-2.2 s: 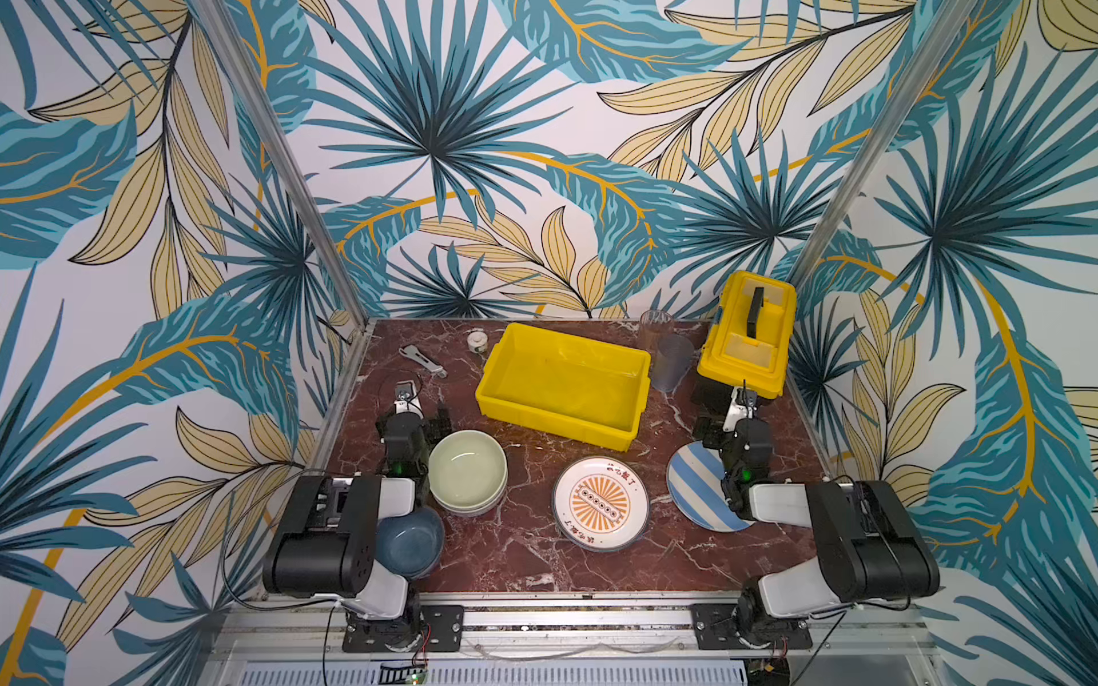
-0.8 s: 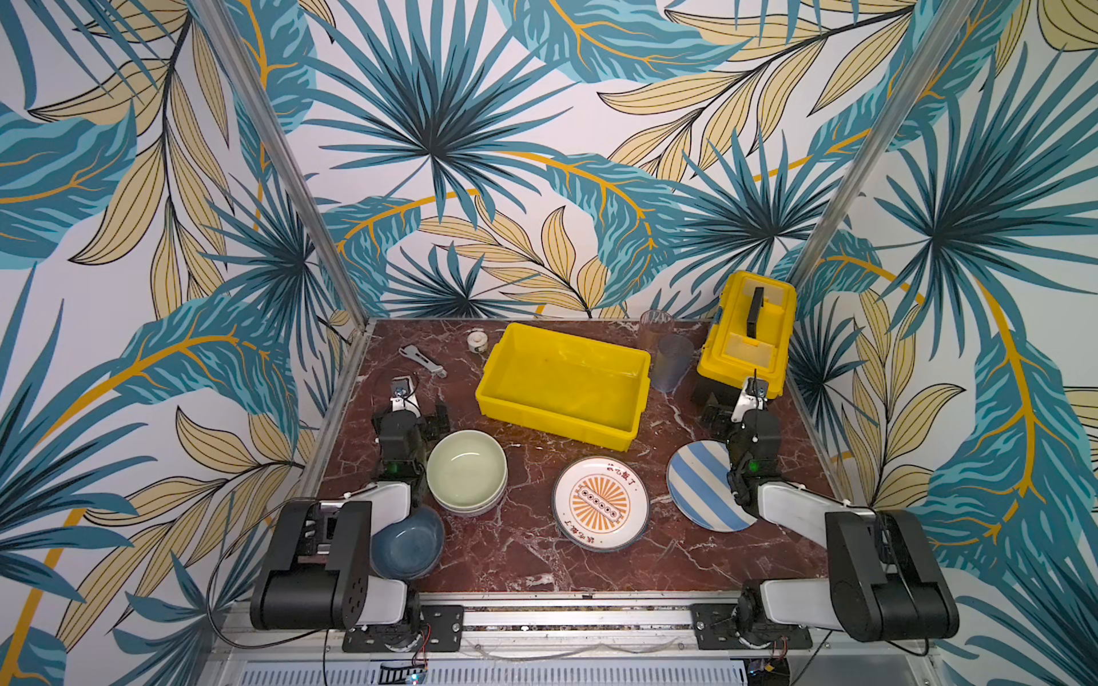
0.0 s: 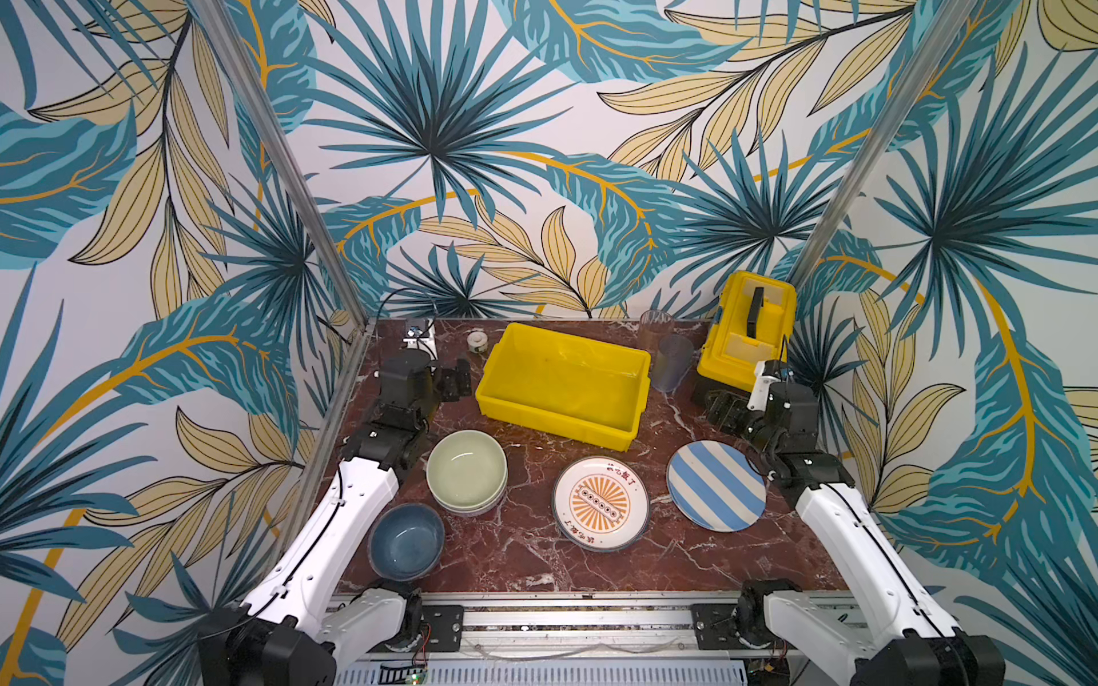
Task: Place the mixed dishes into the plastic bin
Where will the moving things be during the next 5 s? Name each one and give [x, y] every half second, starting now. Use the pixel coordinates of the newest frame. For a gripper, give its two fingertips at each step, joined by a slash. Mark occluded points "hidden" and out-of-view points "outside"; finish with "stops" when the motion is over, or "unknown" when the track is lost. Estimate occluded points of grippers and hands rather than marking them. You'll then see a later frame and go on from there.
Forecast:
white plate with orange sunburst: [600, 502] [600, 502] [600, 502] [600, 502] [600, 502] [606, 504] [611, 504] [613, 503] [616, 487] [612, 430] [598, 393]
robot's left gripper: [416, 358]/[463, 357] [492, 418]/[523, 422] [538, 467]/[559, 470] [544, 490]/[558, 492] [550, 499]/[556, 500] [556, 497]/[558, 497] [562, 497]/[563, 498] [561, 497]/[563, 498] [543, 462]/[571, 466] [493, 430]/[525, 429] [450, 406]/[479, 401]
robot's right gripper: [709, 395]/[741, 406] [680, 428]/[706, 437] [653, 463]/[671, 467] [642, 478]/[655, 482] [642, 486]/[653, 490] [642, 490]/[651, 493] [644, 492]/[650, 494] [647, 494]/[648, 495] [650, 478]/[652, 478] [648, 419]/[650, 419] [637, 367]/[639, 368]

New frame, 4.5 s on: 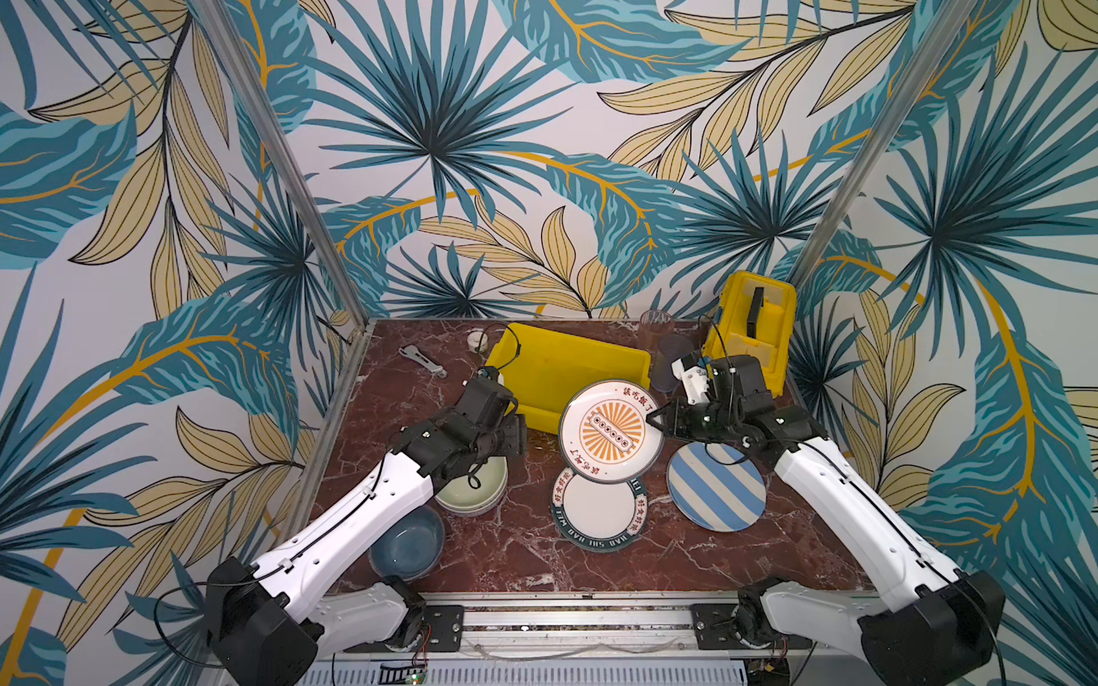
white plate with orange sunburst: [612, 430] [598, 393] [582, 364] [559, 368] [546, 372] [539, 376] [535, 386] [537, 391] stops
robot's left gripper: [493, 430]/[525, 429] [450, 407]/[479, 401] [462, 372]/[483, 368] [473, 381]/[489, 379] [481, 386]/[488, 385] [480, 400]/[484, 400] [483, 404]/[487, 403] [486, 405]/[490, 404] [487, 405]/[491, 405] [486, 406]/[496, 405] [472, 383]/[494, 380]
robot's right gripper: [648, 419]/[650, 420] [637, 367]/[639, 368] [611, 356]/[613, 357] [586, 361]/[588, 361] [575, 366]/[577, 367] [568, 369]/[570, 370] [564, 380]/[566, 381] [563, 381]/[569, 384] [567, 389]/[580, 394] [569, 394]/[584, 398] [573, 378]/[592, 381]

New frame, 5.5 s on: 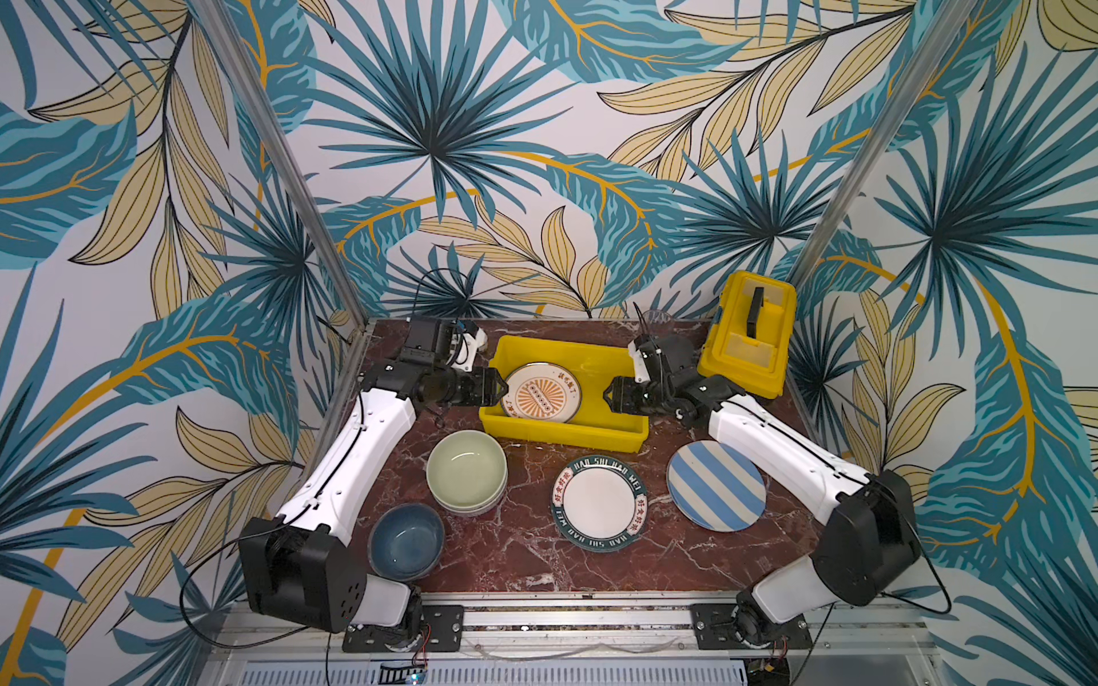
plate with dark green lettered rim: [599, 502] [599, 502] [599, 502] [599, 502] [602, 503] [605, 504] [609, 504] [615, 504] [616, 475] [611, 429] [605, 390]
robot's left gripper: [482, 390]/[507, 389] [535, 457]/[553, 461] [542, 496]/[557, 499] [550, 503]/[558, 505] [553, 499]/[556, 499] [560, 502]/[561, 502] [561, 502]/[562, 503] [566, 487]/[578, 489] [514, 428]/[535, 427] [463, 393]/[485, 391] [463, 381]/[482, 379]
robot's right gripper: [605, 395]/[627, 397] [624, 449]/[646, 450] [640, 494]/[658, 497] [637, 500]/[652, 503] [637, 501]/[649, 504] [637, 498]/[648, 500] [643, 496]/[646, 496] [649, 495]/[651, 496] [651, 463]/[653, 463] [648, 416]/[650, 416] [639, 384]/[641, 385]

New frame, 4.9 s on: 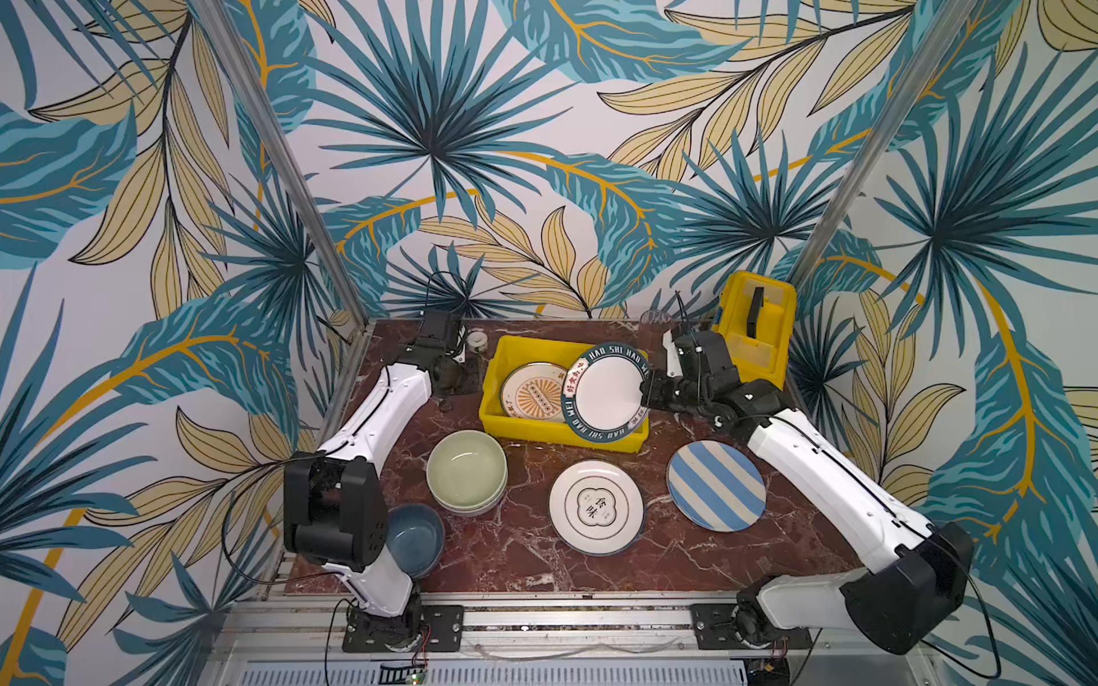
plate with dark green lettered rim: [607, 393] [597, 381] [585, 379] [566, 379] [554, 384] [547, 389] [544, 389] stops
robot's left gripper: [461, 383]/[481, 381] [470, 390]/[487, 388] [481, 397]/[493, 396] stops
robot's right gripper: [642, 386]/[644, 387] [630, 375]/[631, 376] [617, 372]/[619, 373] [597, 374]/[598, 375] [584, 381]/[585, 382] [576, 389]/[578, 390] [569, 386]/[574, 389] [570, 388]/[582, 394] [568, 390]/[585, 395] [565, 394]/[587, 399] [558, 398]/[579, 401]

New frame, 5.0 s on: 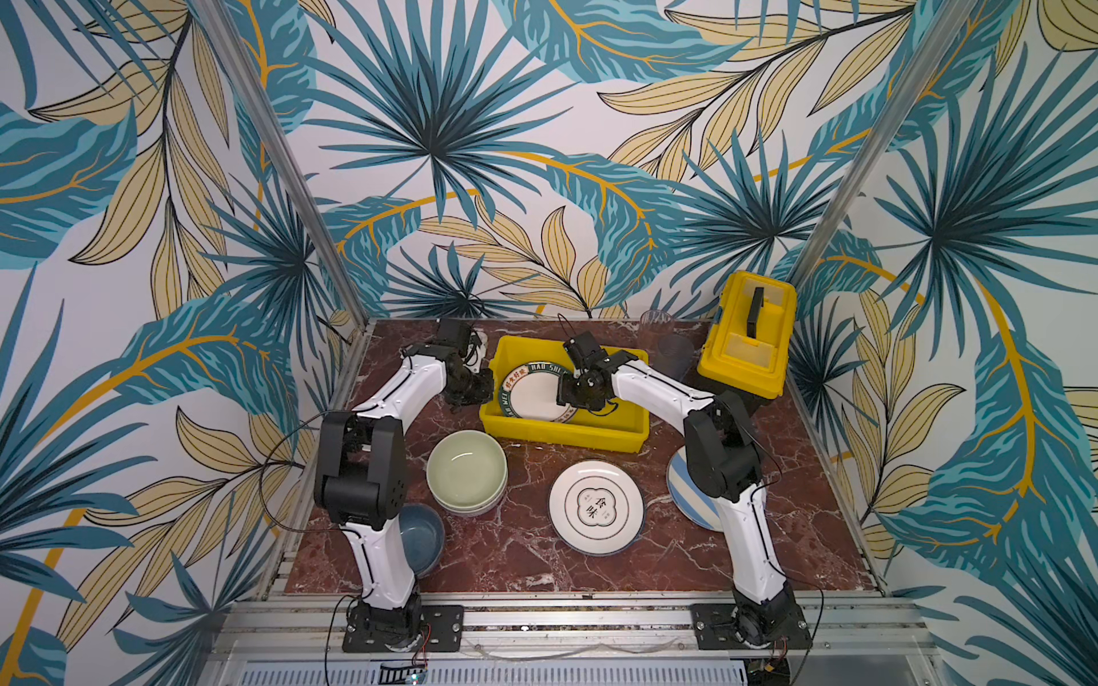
robot's left gripper: [488, 398]/[492, 398] [488, 398]/[492, 398] [481, 386]/[494, 384] [468, 374]/[493, 373] [522, 445]/[540, 451] [536, 500]/[554, 505] [540, 512]/[553, 515] [546, 513]/[554, 515] [555, 510]/[559, 510] [557, 510]/[562, 510] [563, 473]/[579, 476]
robot's right gripper: [558, 399]/[580, 402] [557, 402]/[579, 404] [564, 396]/[588, 397] [590, 378]/[616, 378] [626, 449]/[649, 448] [635, 493]/[654, 494] [631, 504]/[648, 507] [626, 500]/[641, 503] [623, 499]/[635, 503] [627, 497]/[630, 498] [636, 486]/[638, 486]

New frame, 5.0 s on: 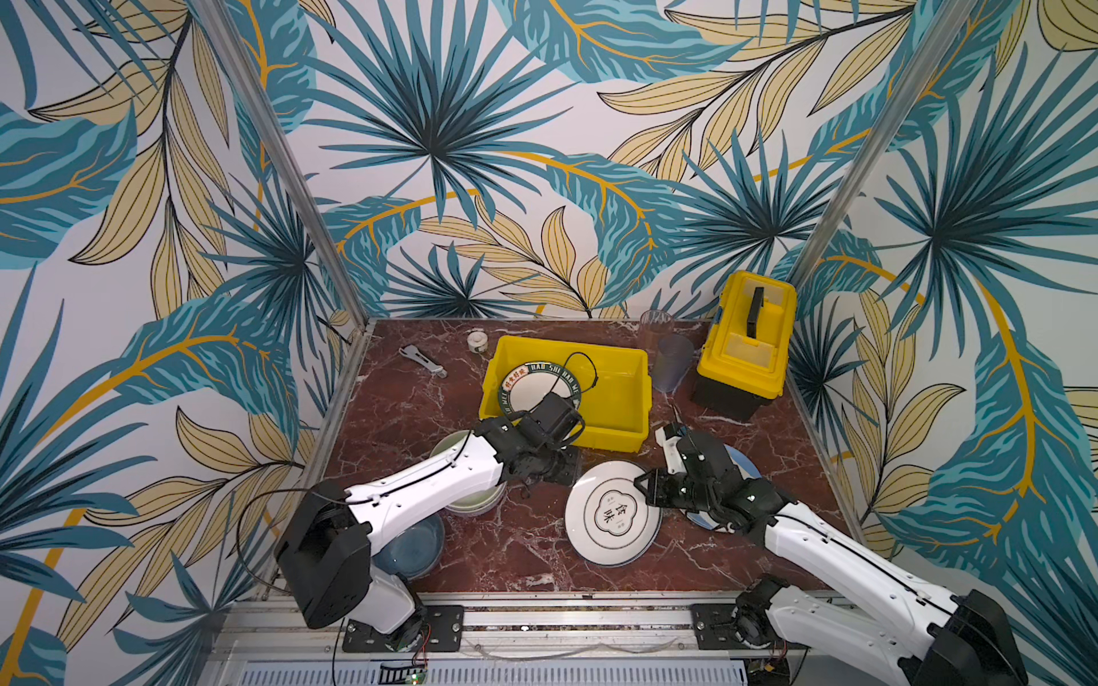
white plate with black clover motif: [612, 513] [606, 461] [585, 398] [564, 374] [549, 377] [545, 381] [544, 387] stops
robot's left gripper: [562, 469]/[578, 471] [504, 441]/[526, 441] [467, 406]/[497, 404] [465, 403]/[487, 401] [474, 405]/[490, 404] [478, 406]/[492, 405] stops
robot's right gripper: [636, 483]/[638, 484] [630, 430]/[633, 430] [612, 372]/[615, 373] [592, 353]/[595, 354] [575, 357]/[577, 358] [570, 364]/[572, 365] [568, 372]/[570, 373] [566, 373]/[568, 374] [565, 382]/[574, 386] [565, 385]/[580, 389] [573, 386]/[593, 389]

